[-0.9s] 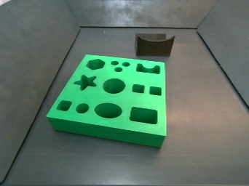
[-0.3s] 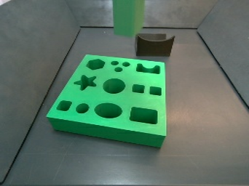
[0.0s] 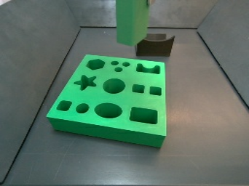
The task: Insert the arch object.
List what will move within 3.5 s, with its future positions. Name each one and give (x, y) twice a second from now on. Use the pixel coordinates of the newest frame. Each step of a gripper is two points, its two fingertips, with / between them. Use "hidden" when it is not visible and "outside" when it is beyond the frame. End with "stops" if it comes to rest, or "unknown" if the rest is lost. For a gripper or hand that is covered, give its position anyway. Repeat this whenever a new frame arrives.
green arch block: (133, 18) (136, 26) (137, 36) (137, 47) (141, 50) (148, 51) (148, 57) (143, 64)
green board with shaped holes: (113, 98) (113, 98) (113, 98) (113, 98) (113, 98) (113, 98) (109, 97) (106, 98)
robot gripper: (151, 5)/(136, 2) (153, 20)/(139, 17) (153, 37)/(142, 33) (149, 50)/(146, 44) (150, 54)/(149, 47) (159, 56)/(158, 49) (158, 62)/(158, 56) (151, 68)/(150, 62)

